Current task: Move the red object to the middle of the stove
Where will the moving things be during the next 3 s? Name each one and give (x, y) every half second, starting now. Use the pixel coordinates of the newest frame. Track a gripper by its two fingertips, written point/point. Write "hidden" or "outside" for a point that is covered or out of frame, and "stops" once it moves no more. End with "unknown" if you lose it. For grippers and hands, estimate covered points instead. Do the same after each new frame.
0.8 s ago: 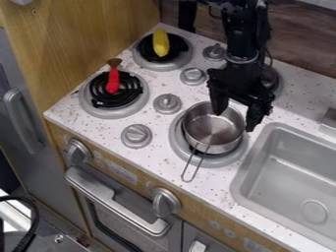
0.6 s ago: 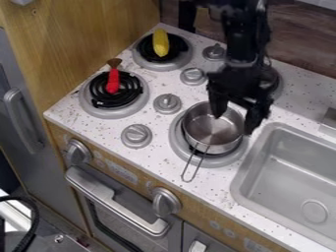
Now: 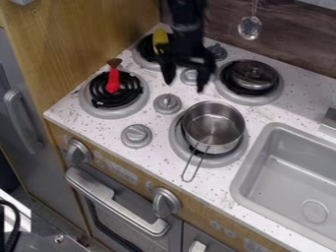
red-handled spatula: (113, 76) (113, 76) (113, 76) (113, 76) (119, 77) (136, 79) (152, 80)
black robot gripper: (169, 84)/(200, 92) (126, 69)/(156, 73) (101, 80)/(132, 84) (93, 92)/(122, 93) (104, 99)/(127, 99) (123, 99)/(142, 101) (142, 99)/(157, 103)

